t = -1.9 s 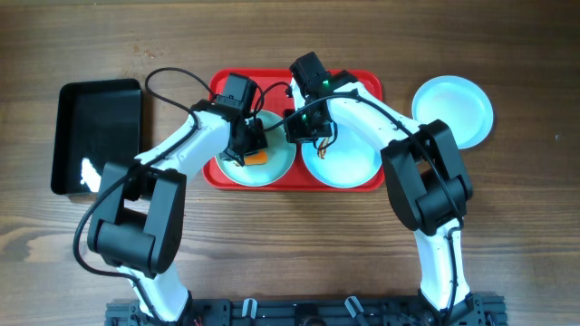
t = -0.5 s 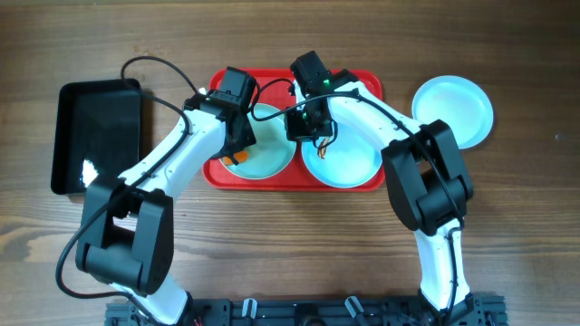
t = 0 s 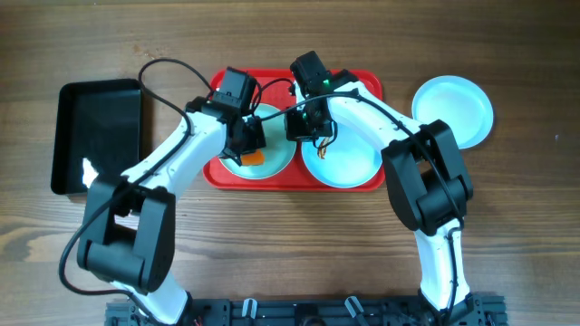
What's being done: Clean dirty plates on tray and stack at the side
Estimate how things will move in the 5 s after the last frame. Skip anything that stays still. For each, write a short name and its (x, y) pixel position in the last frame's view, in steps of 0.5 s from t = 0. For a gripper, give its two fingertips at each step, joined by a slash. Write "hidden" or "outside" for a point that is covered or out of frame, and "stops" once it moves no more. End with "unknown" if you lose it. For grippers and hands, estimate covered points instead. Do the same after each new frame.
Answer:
orange sponge: (251, 155) (244, 158) hidden hidden hidden (238, 149) stops
pale green plate: (258, 141) (258, 141) (261, 138) (269, 127) (311, 80) (336, 48) (346, 51) (391, 67) (448, 76) (470, 94) (453, 112)
robot's left gripper: (250, 146)/(250, 146) (237, 153)/(237, 153) (214, 148)/(214, 148) (209, 122)/(209, 122) (228, 137)/(228, 137) (230, 138)/(230, 138) stops
robot's right gripper: (294, 138)/(294, 138) (294, 138)/(294, 138) (289, 140)/(289, 140) (310, 118)/(310, 118) (367, 48)/(367, 48) (358, 45)/(359, 44) (371, 58)/(371, 58) (388, 84)/(388, 84) (513, 97)/(514, 97) (500, 99)/(520, 118) (443, 101)/(466, 121)

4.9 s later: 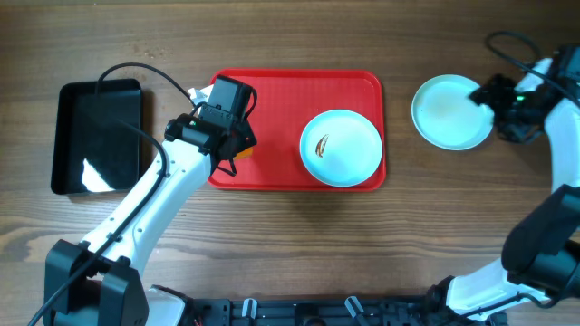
orange sponge: (241, 149) (241, 158) (234, 164) stops
light blue plate: (341, 149) (341, 149) (341, 149) (341, 149) (339, 149) (320, 149) (292, 149) stops
robot's left gripper: (232, 137)/(232, 137) (233, 137)/(233, 137) (233, 137)/(233, 137) (228, 139)/(237, 135) (228, 139)/(237, 135) (229, 138)/(237, 135) (224, 146)/(233, 142) (227, 151)/(232, 149) (222, 158)/(239, 152) (222, 156)/(240, 153) (223, 164)/(240, 161)
robot's right gripper: (466, 97)/(489, 120) (370, 116)/(395, 119) (367, 124)/(390, 123) (366, 127)/(386, 125) (366, 137)/(380, 136) (351, 145)/(358, 144) (317, 149)/(332, 149) (323, 147)/(332, 147) stops

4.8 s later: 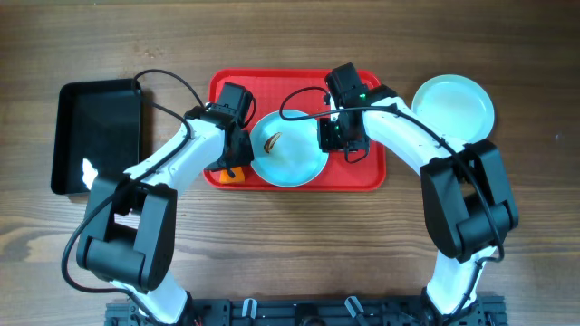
orange sponge: (232, 166) (234, 166) (236, 167) (252, 154) (272, 151) (278, 150) (281, 149) hidden hidden (282, 151) hidden
robot's left gripper: (224, 162)/(239, 159) (230, 166)/(231, 166) (235, 166)/(235, 166) (249, 143)/(250, 143) (275, 147)/(275, 147) (279, 142)/(279, 142) (277, 140)/(277, 140) (243, 133)/(243, 133) (269, 131)/(269, 131) (283, 143)/(283, 143) (241, 147)/(241, 147)
robot's right gripper: (323, 146)/(333, 146) (324, 146)/(332, 146) (325, 146)/(331, 147) (324, 148)/(324, 148) (322, 148)/(322, 148) (322, 148)/(322, 148) (321, 148)/(322, 148) (314, 149)/(314, 149) stops

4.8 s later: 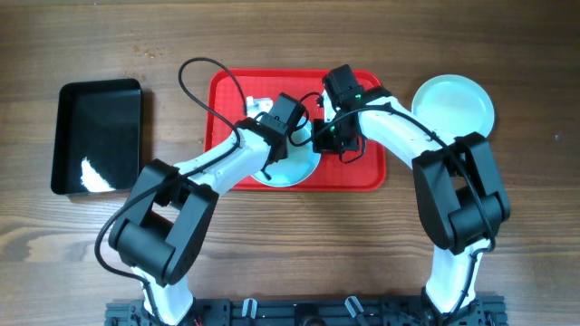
orange sponge: hidden hidden hidden hidden (216, 138) (216, 139) (216, 139) (217, 138) (204, 137) (148, 142) (100, 146)
light blue plate: (282, 149) (295, 137) (309, 124) (319, 97) (322, 81) (348, 96) (431, 92) (464, 102) (454, 112) stops
robot's left gripper: (255, 148)/(255, 148) (223, 134)/(223, 134) (216, 104)/(216, 104) (206, 127)/(206, 127) (208, 130)/(208, 130) (208, 132)/(208, 132) (209, 132)/(209, 132) (210, 131)/(210, 131) (205, 118)/(205, 118) (122, 123)/(122, 123) (73, 161)/(95, 131)
robot's right gripper: (318, 149)/(319, 149) (317, 151)/(318, 151) (335, 142)/(335, 142) (382, 69)/(382, 69) (359, 73)/(359, 73) (368, 89)/(368, 89) (494, 97)/(494, 97) (495, 109)/(511, 126) (411, 97)/(435, 117) (301, 121)/(338, 124) (285, 126)/(323, 127)

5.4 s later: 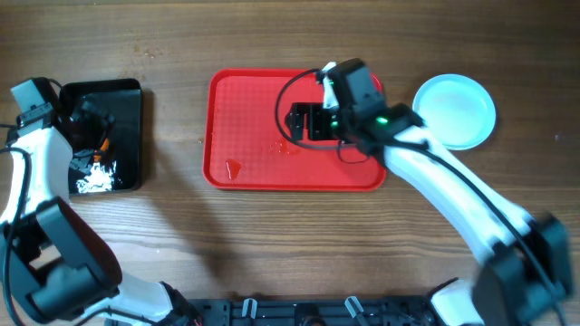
orange sponge: (101, 148) (101, 148) (101, 148) (101, 148) (101, 148) (101, 148) (101, 148) (100, 148) (99, 148) (98, 149) (86, 143)
robot's left gripper: (93, 152)/(112, 120) (97, 140)/(117, 104) (97, 140)/(117, 104) (97, 140)/(117, 104) (98, 140)/(118, 104) (98, 140)/(118, 104) (97, 140)/(118, 104) (97, 140)/(118, 104) (97, 140)/(118, 104) (101, 157)/(122, 120) (146, 129)/(181, 112)
robot's right gripper: (288, 118)/(328, 116) (334, 144)/(381, 135) (334, 153)/(382, 147) (340, 145)/(387, 139) (377, 146)/(417, 138) (401, 166)/(440, 159) (410, 168)/(455, 163) stops

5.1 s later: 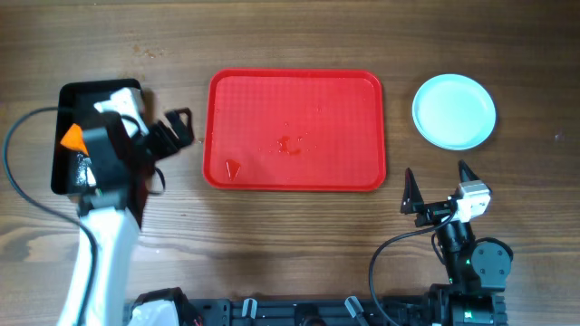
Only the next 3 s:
robot's left gripper: (152, 126)/(189, 114) (163, 154)/(205, 154) (163, 160)/(208, 166) (166, 171)/(210, 176) (162, 171)/(206, 174) stops

